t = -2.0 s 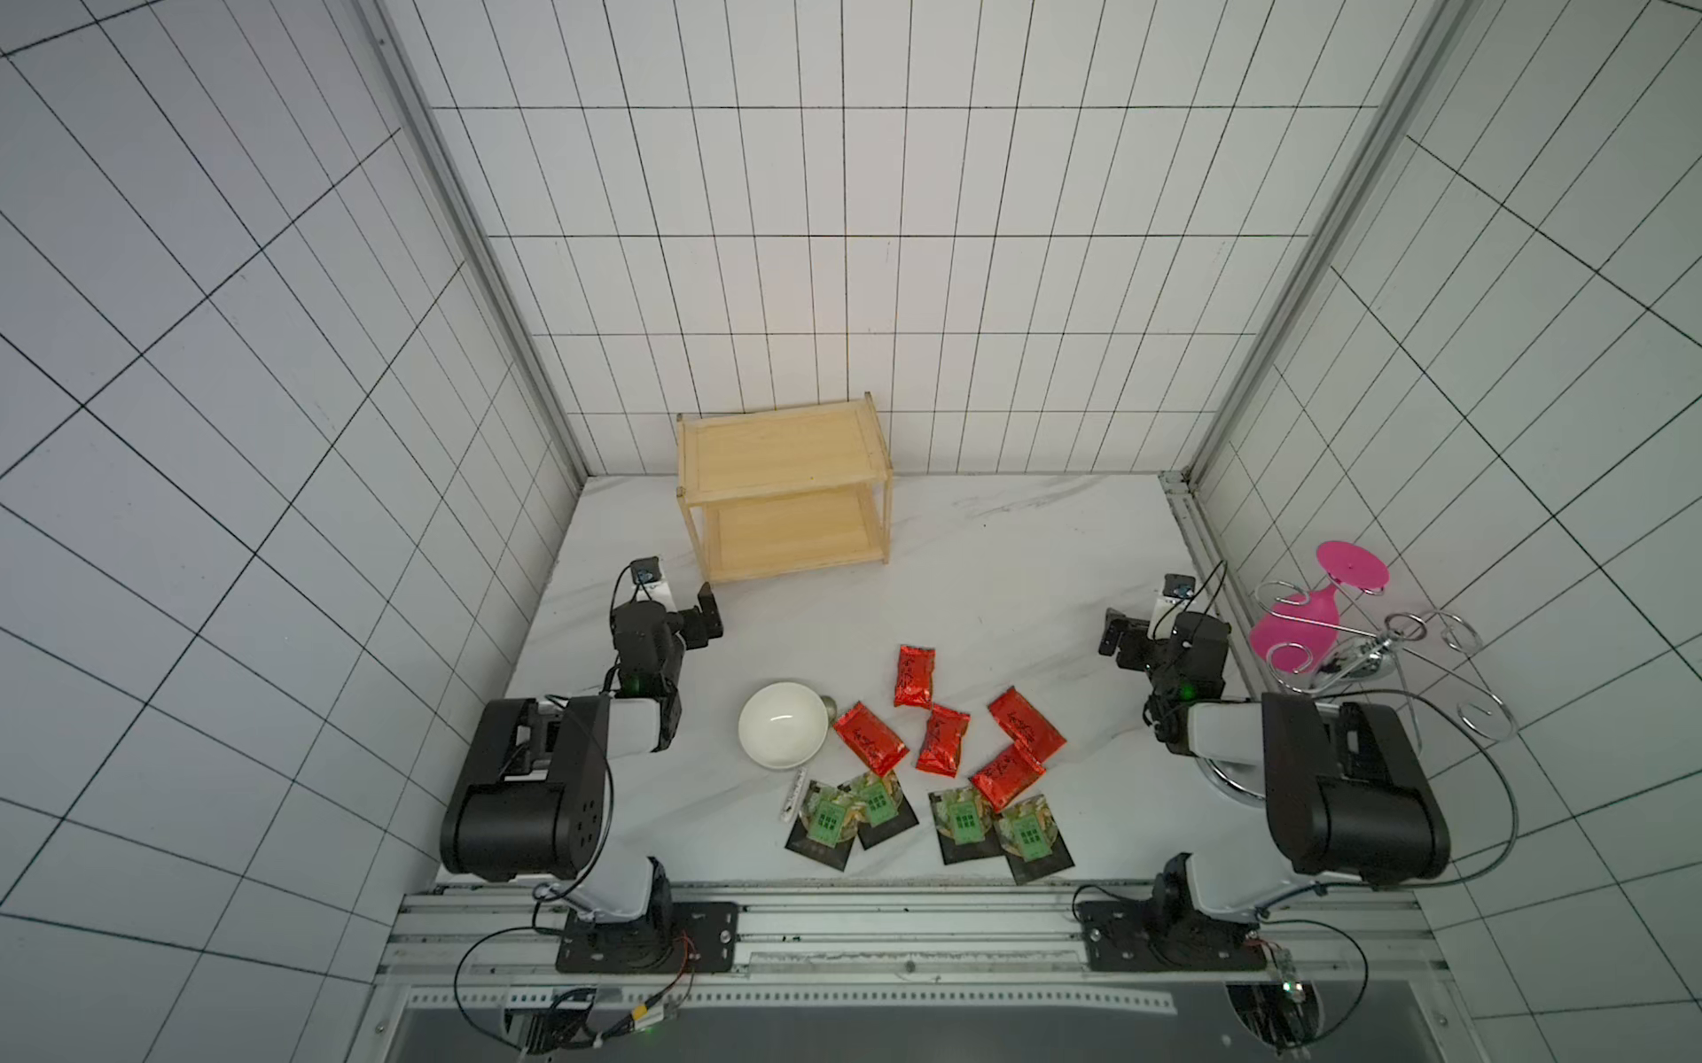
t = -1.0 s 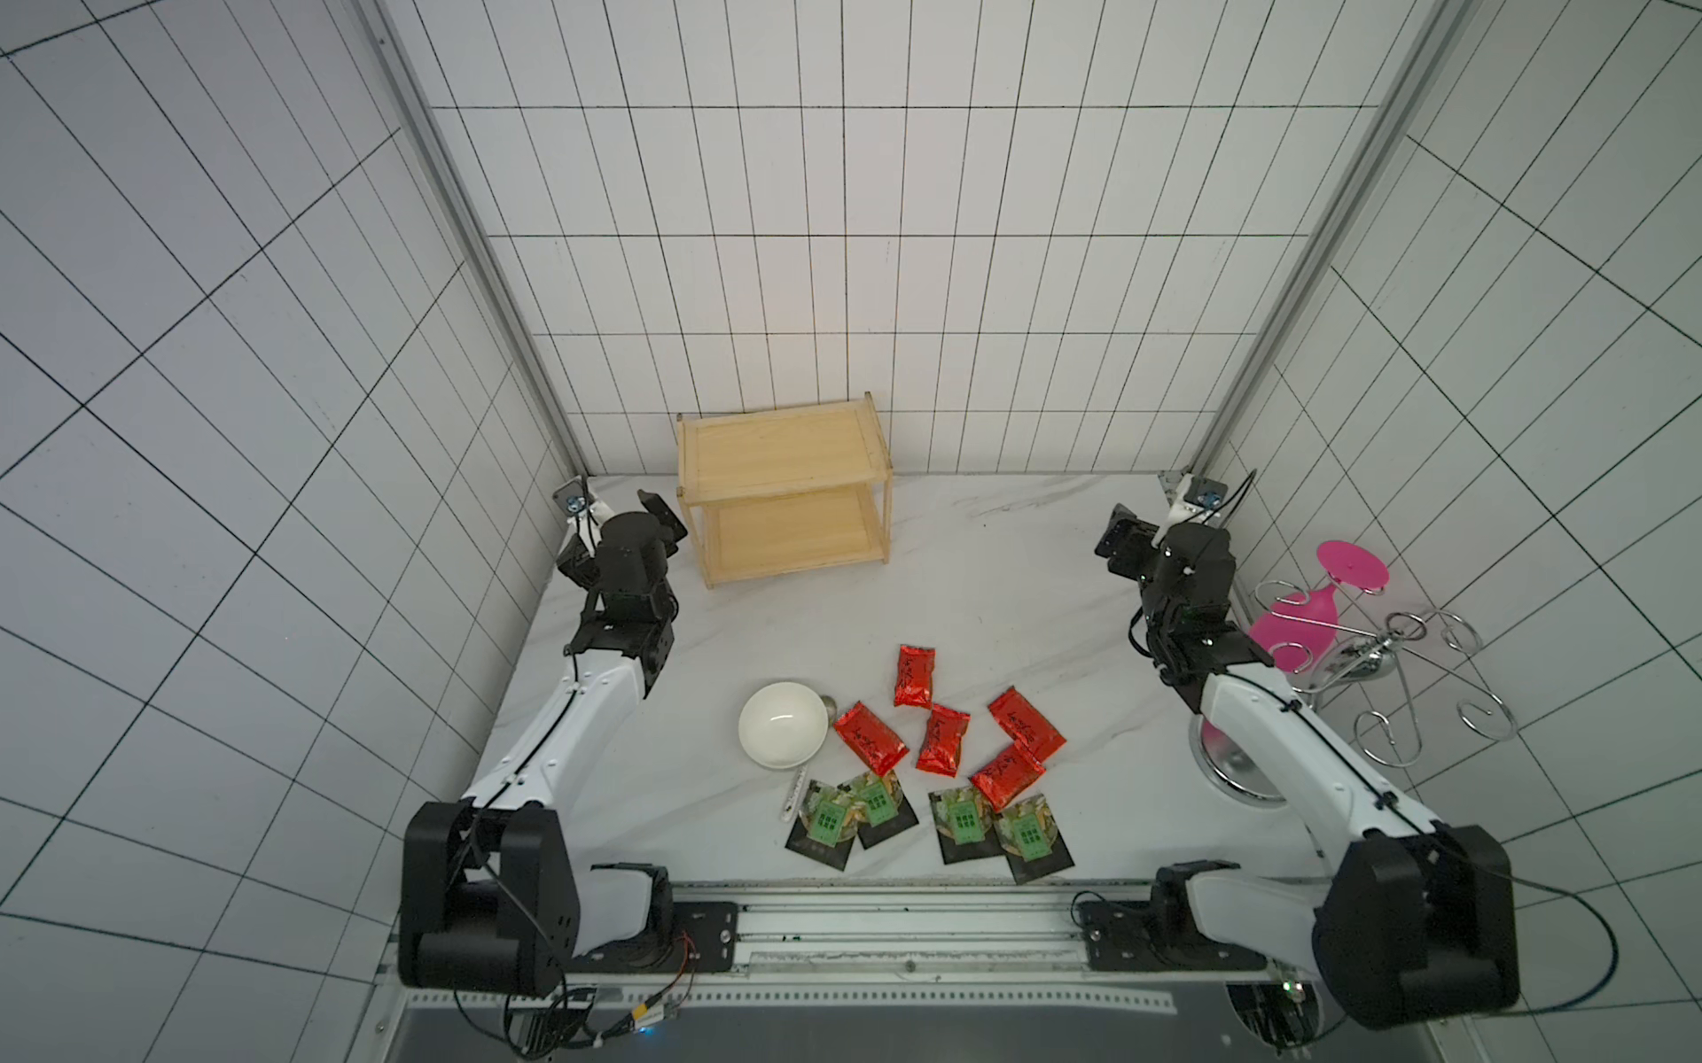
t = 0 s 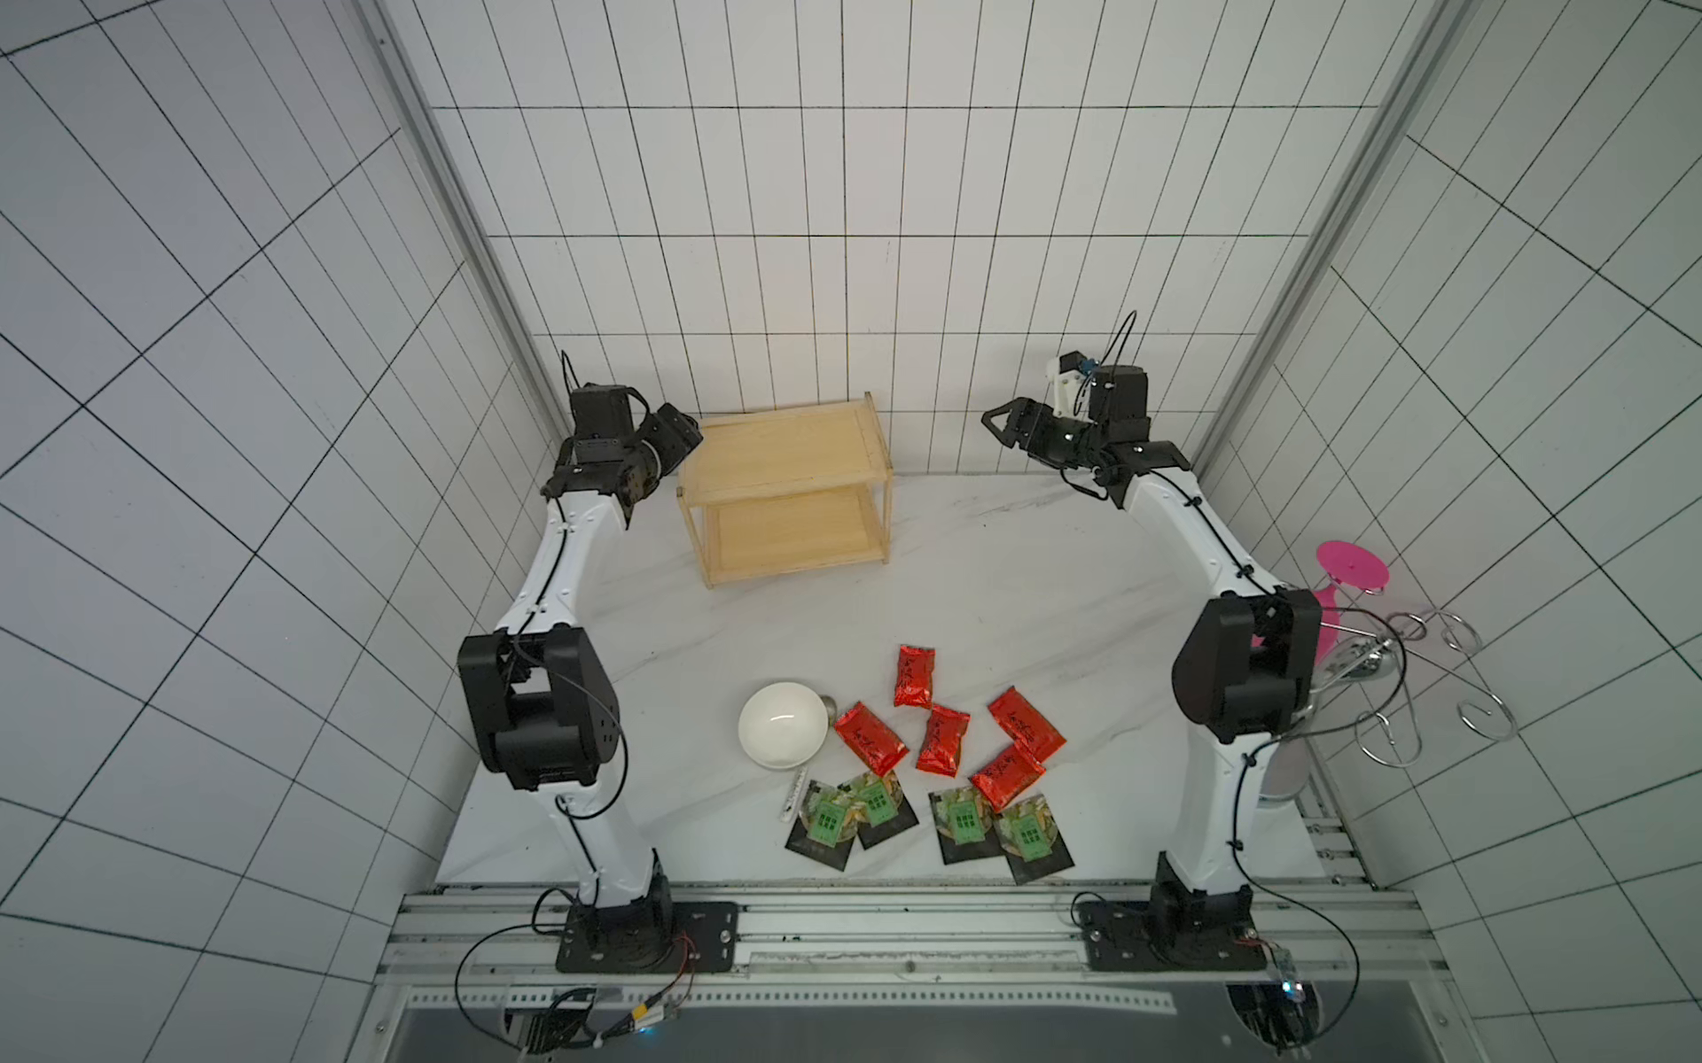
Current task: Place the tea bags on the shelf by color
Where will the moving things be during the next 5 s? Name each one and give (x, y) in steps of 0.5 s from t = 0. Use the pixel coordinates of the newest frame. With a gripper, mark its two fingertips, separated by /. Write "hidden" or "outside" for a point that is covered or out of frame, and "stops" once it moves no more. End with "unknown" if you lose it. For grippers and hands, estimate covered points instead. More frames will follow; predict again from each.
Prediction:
wooden two-tier shelf: (784, 489) (784, 489) (851, 496) (918, 502) (931, 508) stops
robot's left gripper: (659, 459)/(694, 423) (664, 471)/(693, 440) (727, 475)/(754, 452) (828, 472)/(857, 454) (813, 478)/(851, 459) (751, 489)/(808, 469) (825, 600)/(887, 597) (966, 655)/(1002, 661) (1006, 706)/(1038, 712) (989, 705)/(1019, 709) (991, 704)/(1021, 707)
robot's right gripper: (983, 416)/(1013, 431) (880, 442)/(905, 453) (898, 452)/(910, 457) (1008, 470)/(1022, 479) (1031, 476)/(1048, 486) (1077, 489)/(1106, 504) (1033, 677)/(1065, 684) (1043, 722)/(1069, 738) (1057, 724)/(1073, 741) (1051, 721)/(1066, 739) (1050, 722)/(1051, 723)

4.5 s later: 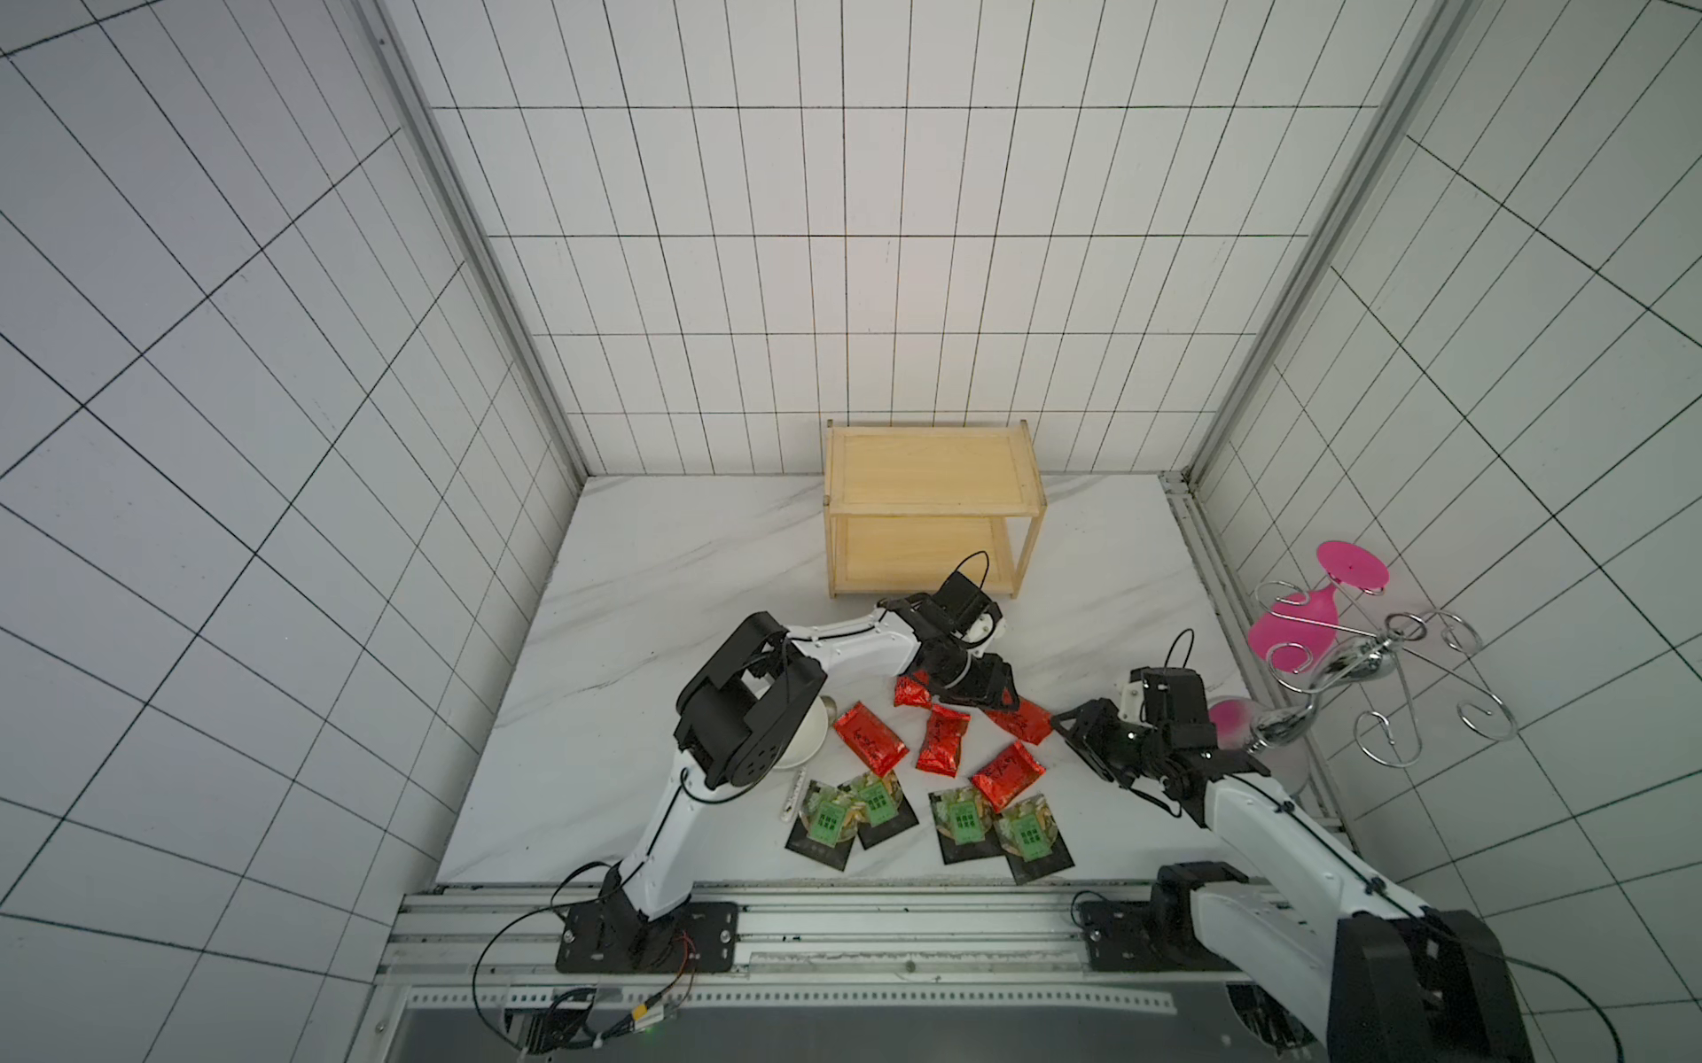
red tea bag: (1021, 718) (1026, 707) (1032, 696) (994, 566) (917, 466) (875, 452) (866, 463) stops
robot's left gripper: (989, 705)/(1019, 709) (991, 704)/(1021, 707) (954, 615)/(991, 611) (809, 558)/(860, 548) (728, 579)/(777, 559) (719, 587)/(768, 566) (715, 587)/(764, 564) (740, 582)/(785, 558) (752, 584)/(794, 561) stops
robot's right gripper: (1051, 721)/(1066, 739) (1050, 722)/(1051, 723) (1062, 699)/(1062, 700) (1034, 578)/(1035, 578) (938, 451)/(938, 451) (888, 452)/(888, 452) (879, 467)/(891, 476) (877, 483)/(894, 491) (887, 458)/(906, 465) (867, 461)/(884, 469) (856, 463)/(873, 470)

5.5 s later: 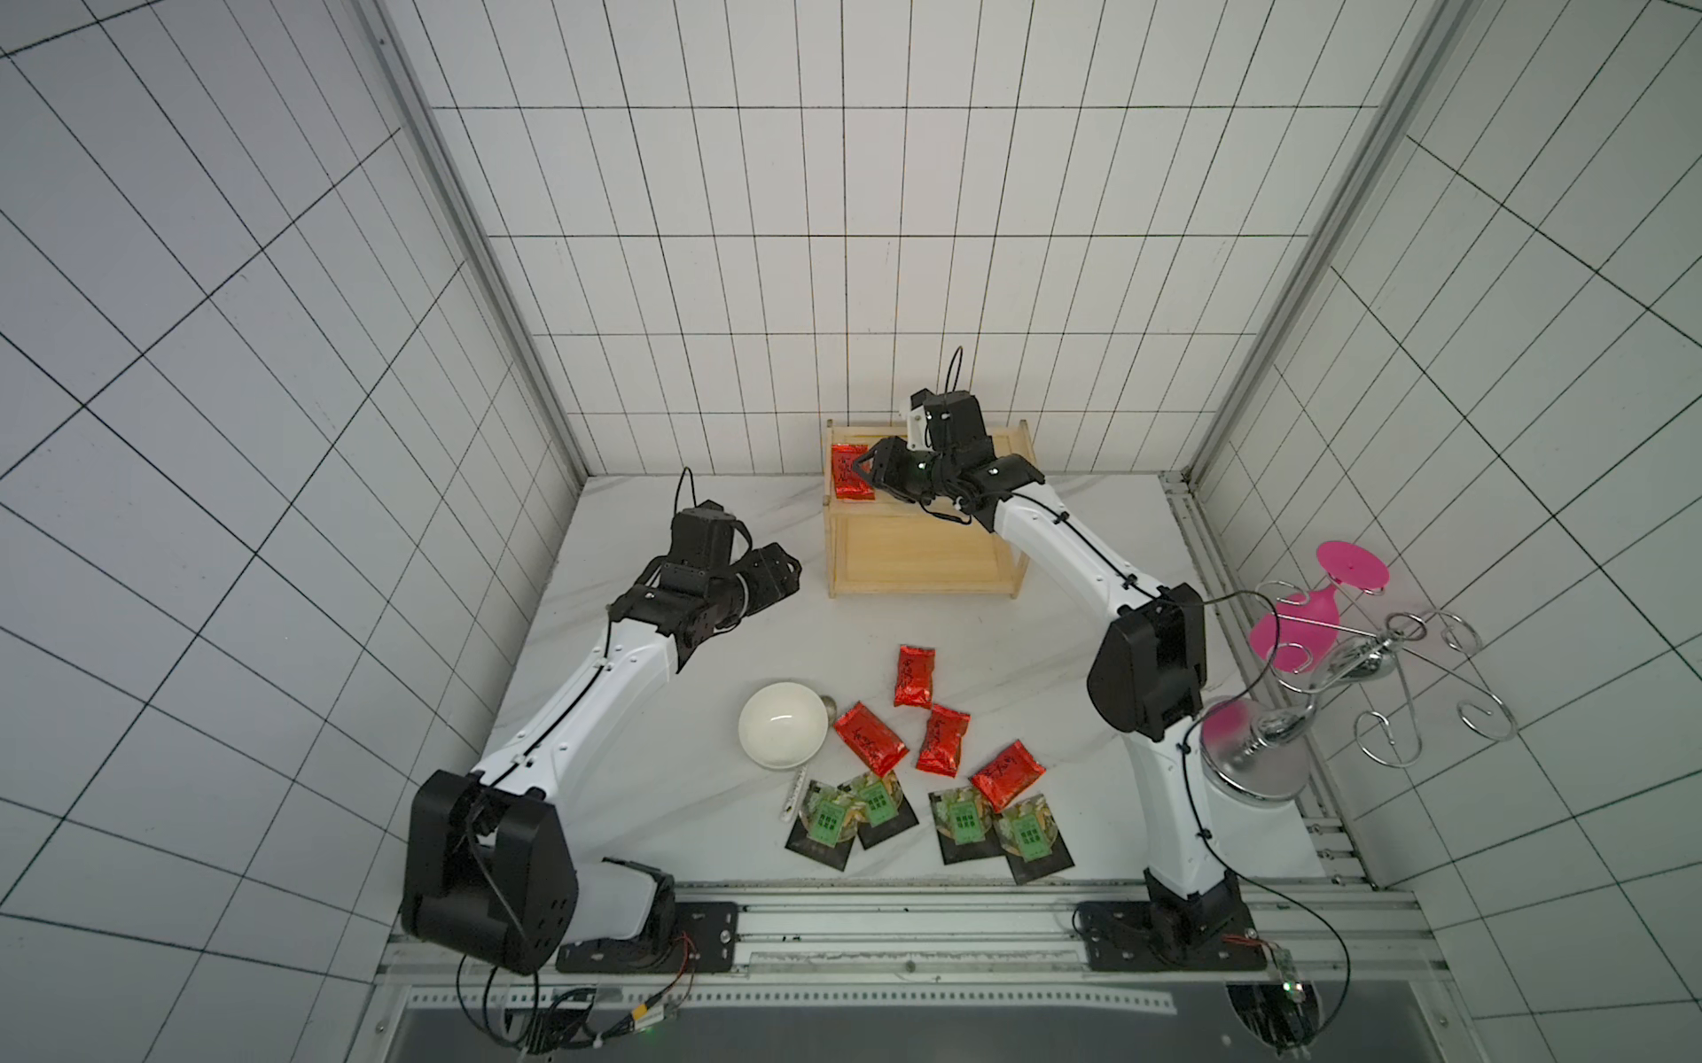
robot's left gripper: (757, 590)/(798, 567) (757, 590)/(798, 568) (757, 590)/(798, 567) (757, 590)/(797, 567) (756, 589)/(797, 566) (755, 589)/(797, 566) (807, 616)/(850, 602) (843, 658)/(886, 646) (843, 657)/(883, 642) (850, 656)/(888, 640) (858, 657)/(890, 644)
robot's right gripper: (852, 463)/(869, 472) (849, 455)/(865, 464) (858, 454)/(880, 465) (856, 458)/(879, 470) (850, 470)/(872, 482) (848, 472)/(869, 483) (935, 556)/(962, 555) (930, 691)/(958, 682) (914, 710)/(952, 696) (944, 686)/(981, 680) (939, 643)/(965, 645)

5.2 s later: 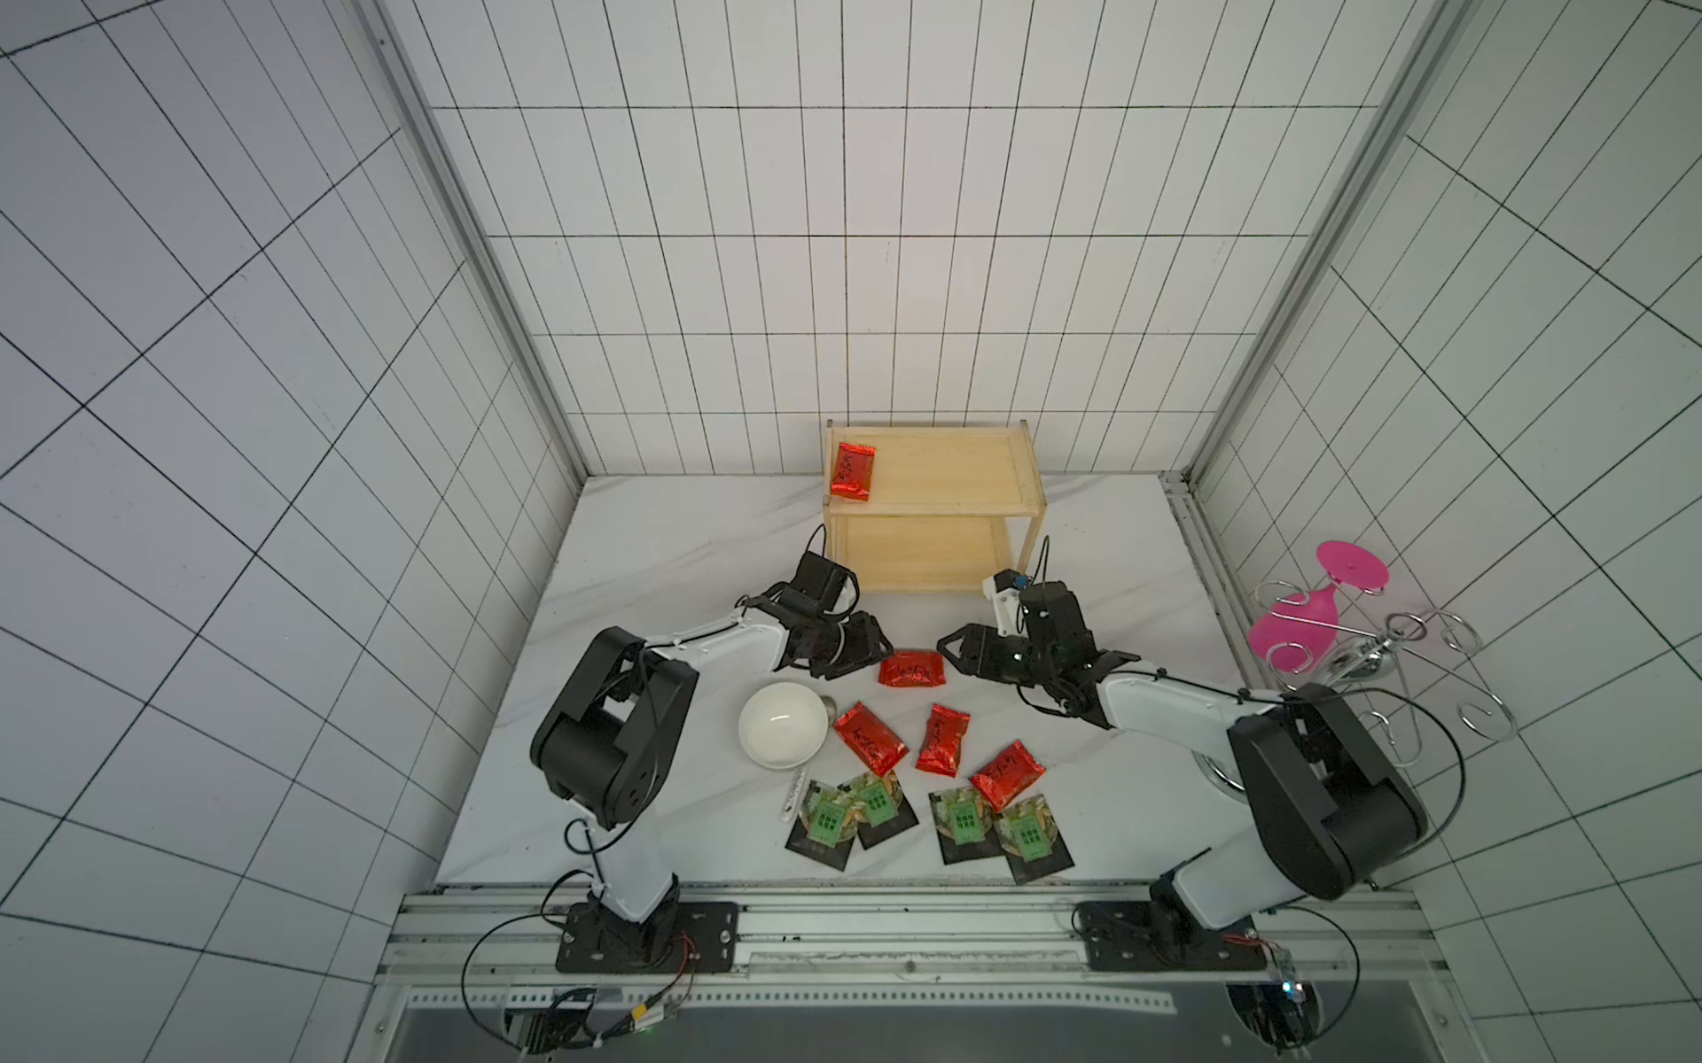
red tea bag: (912, 667) (912, 667) (912, 666) (918, 651) (928, 625) (931, 622) (936, 620) (951, 608) (949, 545) (921, 466) (910, 457)
robot's left gripper: (865, 662)/(893, 652) (873, 676)/(888, 670) (883, 675)/(883, 675) (891, 656)/(892, 656) (901, 633)/(902, 633) (904, 632)/(905, 631) (907, 625)/(907, 625) (903, 626)/(903, 626) (804, 573)/(827, 559) (759, 595)/(790, 579) (755, 598)/(787, 582)
robot's right gripper: (939, 645)/(960, 650) (937, 656)/(951, 664) (938, 655)/(950, 663) (962, 624)/(972, 634) (959, 622)/(966, 632) (959, 612)/(961, 618) (962, 609)/(962, 609) (977, 605)/(977, 606) (983, 533)/(984, 534) (950, 479)/(950, 480) (930, 465)/(934, 474)

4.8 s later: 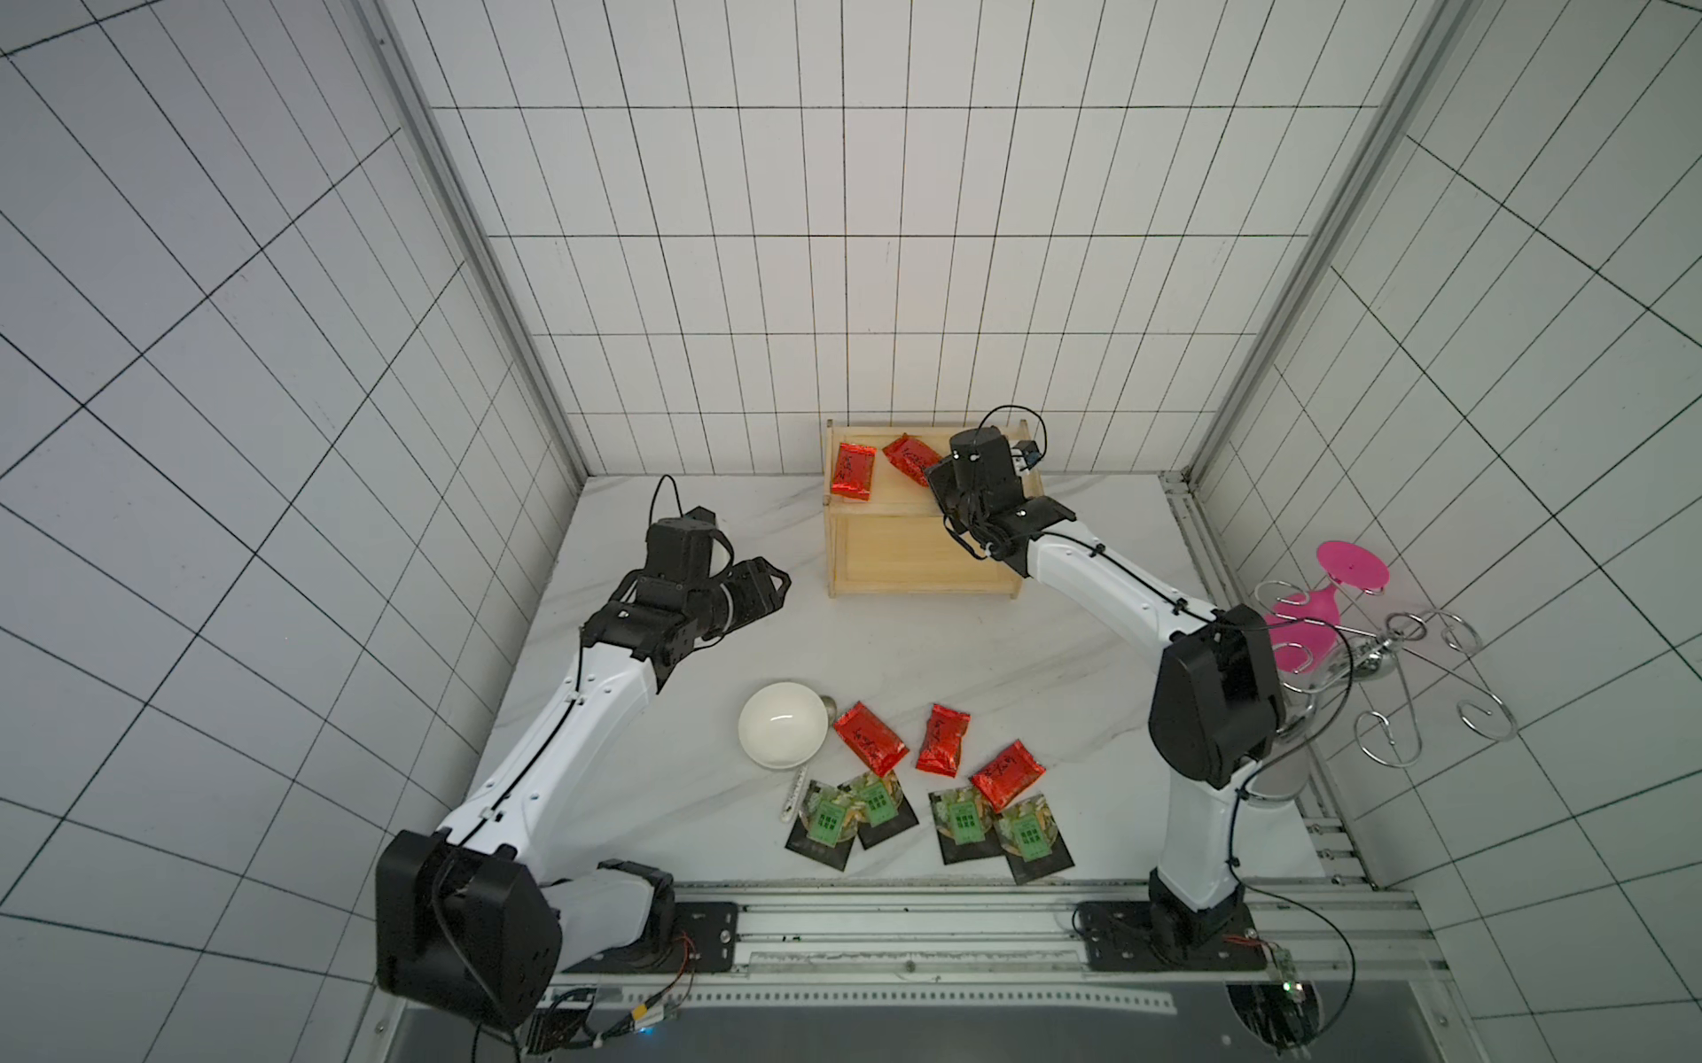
robot's left gripper: (756, 596)/(788, 580) (755, 598)/(787, 582) (752, 599)/(783, 583) (747, 598)/(779, 582) (746, 600)/(778, 583) (754, 601)/(784, 584) (780, 586)/(810, 569) (782, 588)/(812, 571) (781, 587)/(812, 570) (807, 629)/(843, 616) (817, 644)/(873, 628)
robot's right gripper: (941, 471)/(942, 474) (916, 464)/(920, 471) (915, 471)/(915, 472) (907, 487)/(908, 488) (897, 481)/(905, 499) (891, 460)/(905, 472) (914, 461)/(939, 469) (895, 466)/(918, 476) (889, 464)/(910, 475) (951, 565)/(986, 560) (934, 741)/(975, 711)

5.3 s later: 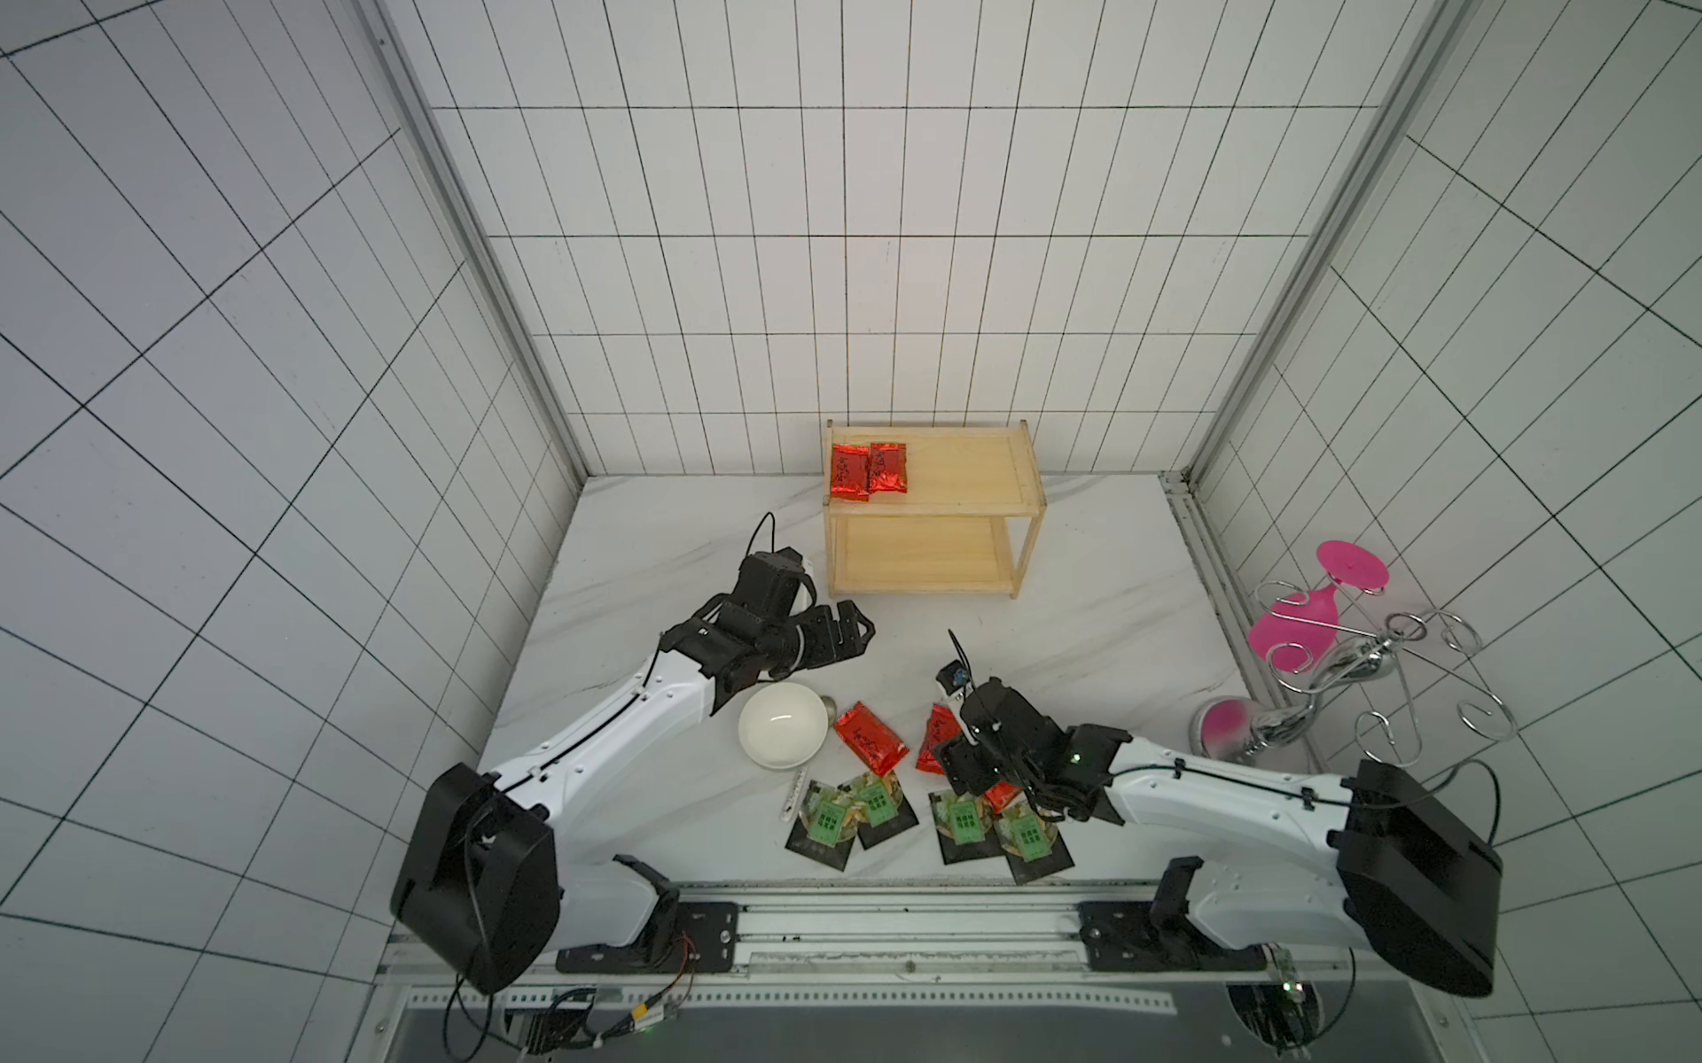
red tea bag: (941, 739) (941, 739) (939, 721) (932, 715) (929, 715) (930, 715) (933, 715) (935, 713) (945, 689) (951, 657) (955, 638)
robot's left gripper: (816, 647)/(871, 629) (813, 644)/(866, 624) (816, 646)/(867, 623) (859, 679)/(896, 665) (888, 704)/(916, 699) (888, 718)/(912, 714) (892, 718)/(909, 715) (904, 715)/(905, 715) (913, 703)/(914, 703) (919, 650)/(920, 650) (922, 645)/(922, 645)
robot's right gripper: (934, 753)/(976, 722) (941, 760)/(981, 731) (956, 742)/(996, 720) (953, 712)/(987, 697) (940, 707)/(953, 701) (945, 715)/(957, 711) (948, 718)/(960, 715) (951, 718)/(962, 715) (982, 673)/(995, 674) (1001, 637)/(1007, 647) (1000, 617)/(1001, 629)

